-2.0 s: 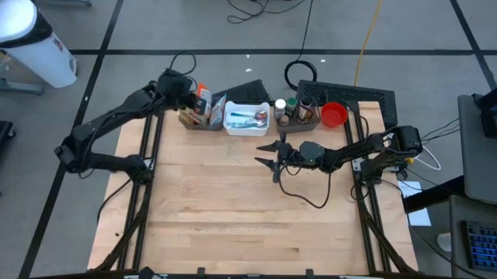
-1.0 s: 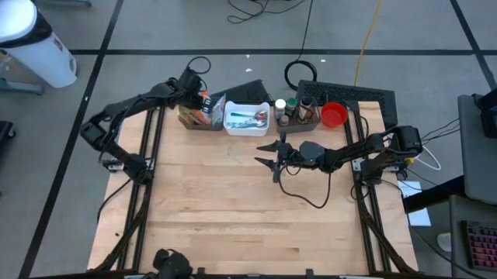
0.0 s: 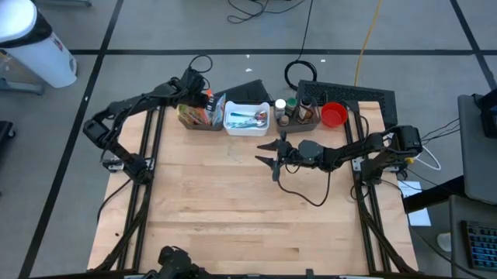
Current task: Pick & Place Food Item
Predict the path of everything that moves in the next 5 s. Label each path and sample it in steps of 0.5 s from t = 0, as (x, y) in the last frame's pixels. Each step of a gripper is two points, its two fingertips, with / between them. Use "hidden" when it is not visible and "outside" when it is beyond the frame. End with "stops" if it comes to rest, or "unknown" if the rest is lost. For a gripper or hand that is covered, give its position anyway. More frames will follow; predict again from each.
robot's left gripper: (206, 103)/(208, 104) (203, 99)/(210, 102) (196, 97)/(201, 102) (195, 131)/(196, 136) (192, 139)/(193, 146) (191, 142)/(192, 148) (193, 144)/(194, 150) (195, 149)/(195, 155) stops
robot's right gripper: (255, 156)/(257, 148) (255, 157)/(257, 148) (256, 153)/(259, 145) (257, 150)/(260, 144) (272, 145)/(273, 141) (300, 145)/(300, 143) (307, 149)/(307, 148) (306, 154)/(306, 154) (306, 155)/(306, 155) (311, 152)/(311, 152) (311, 150)/(311, 150)

